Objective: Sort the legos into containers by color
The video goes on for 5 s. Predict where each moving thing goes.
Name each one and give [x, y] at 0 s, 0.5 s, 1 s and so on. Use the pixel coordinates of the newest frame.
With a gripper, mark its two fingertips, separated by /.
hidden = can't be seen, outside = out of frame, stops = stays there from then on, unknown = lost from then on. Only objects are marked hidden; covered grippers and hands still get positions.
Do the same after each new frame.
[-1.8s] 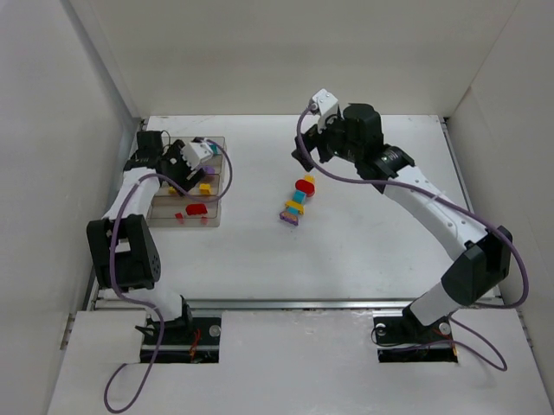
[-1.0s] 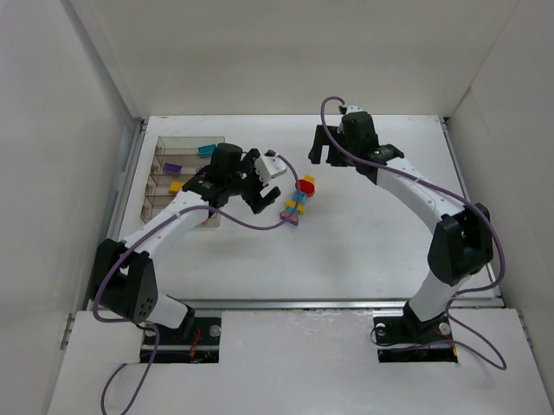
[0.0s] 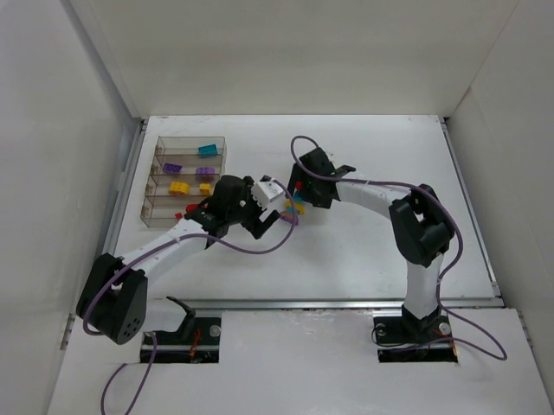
purple and tan lego: [289, 218] [292, 218] [293, 216] [292, 201] [292, 167] [293, 171] [294, 171] [293, 176] [289, 189] [282, 192] [278, 190]
small teal square lego: [292, 211] [294, 210] [295, 208] [293, 193] [293, 160] [293, 163] [294, 163] [293, 168] [289, 180] [284, 185] [281, 182]
long yellow lego: [294, 206] [295, 205] [296, 202] [293, 187] [290, 153] [292, 156] [293, 156] [295, 155] [301, 152] [311, 159] [312, 210]
teal rounded lego: [299, 197] hidden hidden hidden [291, 138] [292, 141] [293, 142] [296, 140] [304, 136] [315, 144] [311, 200]
red rounded lego: [305, 187] [301, 186] [296, 182] [289, 164] [292, 122] [292, 125] [294, 125] [298, 124] [307, 121] [317, 130] [307, 190]
small yellow lego: hidden hidden hidden [289, 155] [293, 110] [294, 113] [296, 113] [300, 112] [310, 108] [319, 117] hidden
robot's left gripper: [254, 200]/[271, 224] [252, 196]/[270, 219] [250, 195]/[269, 218] [253, 193]/[272, 216] [273, 159]/[294, 182] [285, 163]/[299, 175] [287, 168]/[299, 178] [289, 170]/[295, 176] [284, 186]/[290, 192] [277, 191]/[284, 198] [272, 187]/[278, 194]
robot's right gripper: [289, 196]/[314, 204] [287, 193]/[307, 199] [291, 198]/[301, 200] [284, 180]/[294, 181] [284, 137]/[294, 138] [285, 142]/[296, 142] [286, 141]/[297, 142] [288, 141]/[299, 142] [298, 137]/[309, 139] [308, 139]/[318, 141] [309, 207]/[319, 206]

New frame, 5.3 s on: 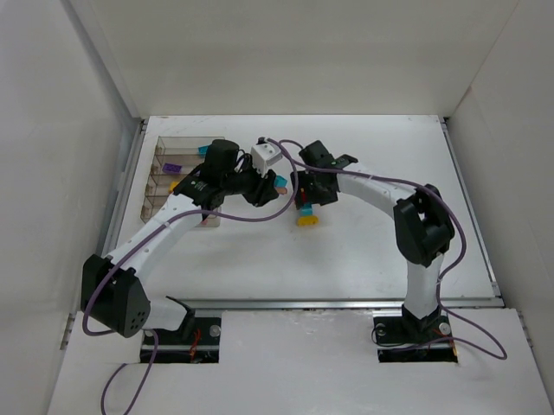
purple and tan lego: [278, 189] [277, 187] [277, 186] [276, 185] [269, 203] hidden hidden hidden [190, 169] stops
small teal square lego: [280, 182] [279, 179] [280, 179] [279, 178] [304, 158] [305, 152] [305, 143] [305, 136] [305, 135] [305, 135] [297, 143]
robot's left gripper: [271, 186]/[278, 194] [270, 183]/[277, 191] [271, 181]/[277, 190] [269, 180]/[275, 189] [263, 200]/[269, 208] [210, 172]/[219, 176] [185, 163]/[194, 163] [189, 165]/[198, 166] [172, 158]/[194, 160] [201, 126]/[224, 143] [274, 138]/[290, 171]
robot's right gripper: [299, 207]/[321, 204] [295, 165]/[322, 162] [270, 176]/[286, 172] [272, 174]/[278, 173] [301, 155]/[308, 156] [301, 149]/[309, 149] [304, 137]/[312, 137] [302, 132]/[310, 133] [302, 132]/[309, 133] [301, 132]/[309, 133] [300, 128]/[307, 129]

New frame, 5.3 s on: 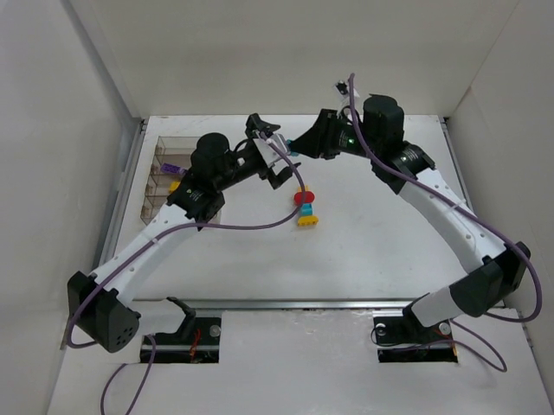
small teal square lego: [293, 148] hidden hidden hidden hidden hidden [195, 151] [191, 157] stops
robot's left gripper: [281, 127]/[301, 162] [287, 132]/[303, 158] [291, 141]/[299, 154] [276, 141]/[285, 152] [208, 131]/[218, 134] [193, 143]/[202, 143] [184, 140]/[205, 142] [184, 118]/[207, 122] [191, 128]/[214, 135] [194, 133]/[217, 139] [199, 133]/[221, 139]
robot's right gripper: [290, 143]/[296, 143] [289, 148]/[296, 148] [285, 147]/[296, 147] [297, 136]/[319, 140] [298, 137]/[323, 141] [301, 137]/[325, 142] [302, 137]/[326, 142] [303, 152]/[331, 148] [288, 187]/[313, 180] [288, 192]/[310, 186] [295, 192]/[304, 189]

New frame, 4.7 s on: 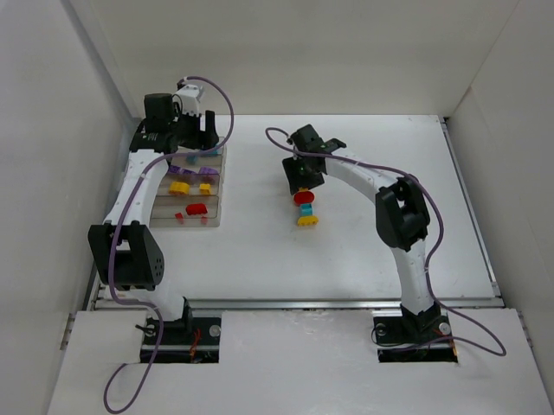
long yellow lego: [307, 220] [309, 219] [304, 187] [301, 177] [300, 176] [297, 177] [273, 200] [257, 216] [250, 217] [243, 218] [239, 219]
teal rounded lego: [306, 209] [305, 209] [305, 175] [302, 166] [302, 165] [299, 166] [277, 191] [262, 209] [257, 212] [252, 216] [249, 218]
red rounded lego: [304, 197] [301, 197] [304, 161] [305, 150] [305, 150] [303, 152] [282, 178] [269, 198] [266, 206] [264, 213] [263, 217]
small yellow lego: [302, 188] hidden [301, 148] [302, 139] [302, 138] [300, 138] [290, 118] [284, 115] hidden hidden hidden
robot's left gripper: [195, 133]/[218, 139] [211, 136]/[232, 145] [247, 144]/[267, 163] [278, 140]/[298, 153] [290, 144]/[308, 155] [297, 148]/[302, 152] [267, 183]/[274, 188] [265, 197]/[269, 202] [265, 202]/[271, 210] [265, 139]/[277, 168] [285, 133]/[292, 167]
robot's right gripper: [292, 193]/[307, 189] [293, 190]/[302, 188] [300, 149]/[309, 150] [300, 135]/[310, 136] [301, 137]/[311, 138] [298, 137]/[308, 137] [289, 102]/[299, 104] [285, 124]/[294, 125] [289, 127]/[298, 128] [302, 137]/[311, 137] [296, 151]/[303, 151]

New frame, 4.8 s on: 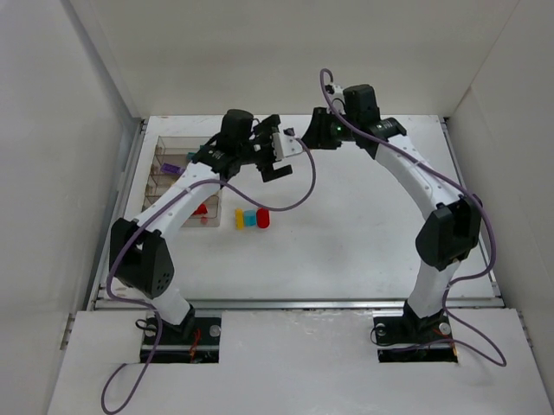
red rounded lego: [263, 217] [263, 217] [263, 217] [263, 217] [263, 217] [263, 217] [263, 217] [264, 217] [266, 215] [267, 204] [276, 163]
small yellow lego: hidden hidden hidden [217, 171] hidden hidden hidden [192, 187] [193, 188] [193, 188] hidden
robot's left gripper: [280, 134]/[287, 168] [290, 138]/[295, 161] [289, 147]/[291, 154] [198, 164]/[202, 170] [186, 182]/[188, 189] [184, 173]/[190, 193] [245, 171]/[245, 204] [249, 209]/[252, 239] [254, 211]/[256, 219] [254, 206]/[257, 214] [262, 166]/[266, 176]
robot's right gripper: [298, 145]/[306, 145] [293, 151]/[300, 152] [284, 144]/[303, 146] [292, 129]/[313, 131] [292, 138]/[313, 140] [295, 138]/[317, 140] [309, 147]/[334, 146] [314, 158]/[340, 157] [317, 159]/[343, 159] [303, 155]/[322, 157] [285, 151]/[293, 145]

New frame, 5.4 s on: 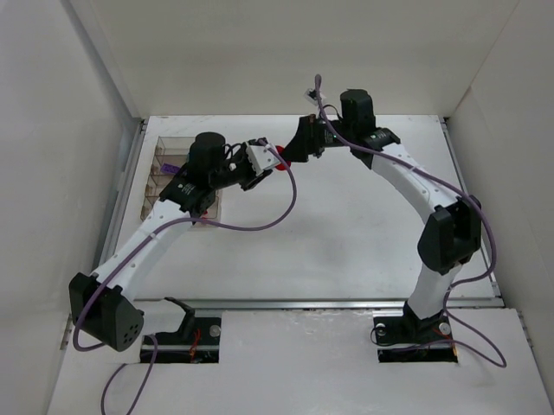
long yellow lego: hidden hidden hidden hidden hidden hidden hidden [222, 137] [239, 121] [250, 120] [246, 131]
teal rounded lego: hidden hidden hidden hidden hidden hidden hidden [219, 123] [239, 104] [252, 102] [248, 113]
red rounded lego: [282, 158] [279, 162] [274, 157] [209, 170] [192, 195] [204, 210] stops
robot's left gripper: [267, 159]/[272, 169] [264, 160]/[269, 170] [249, 161]/[255, 171] [174, 158]/[186, 160] [147, 161]/[161, 162] [147, 166]/[161, 166] [166, 160]/[179, 162] [212, 117]/[222, 118] [234, 96]/[241, 99] [247, 93]/[253, 99] [242, 101]/[251, 108]
robot's right gripper: [277, 158]/[286, 153] [277, 160]/[280, 158] [274, 156]/[277, 155] [209, 169]/[214, 166] [192, 195]/[198, 191] [198, 212]/[213, 198] [214, 181]/[236, 163] [258, 138]/[278, 124] [245, 135]/[250, 127] [253, 131]/[247, 136] [286, 103]/[306, 94]

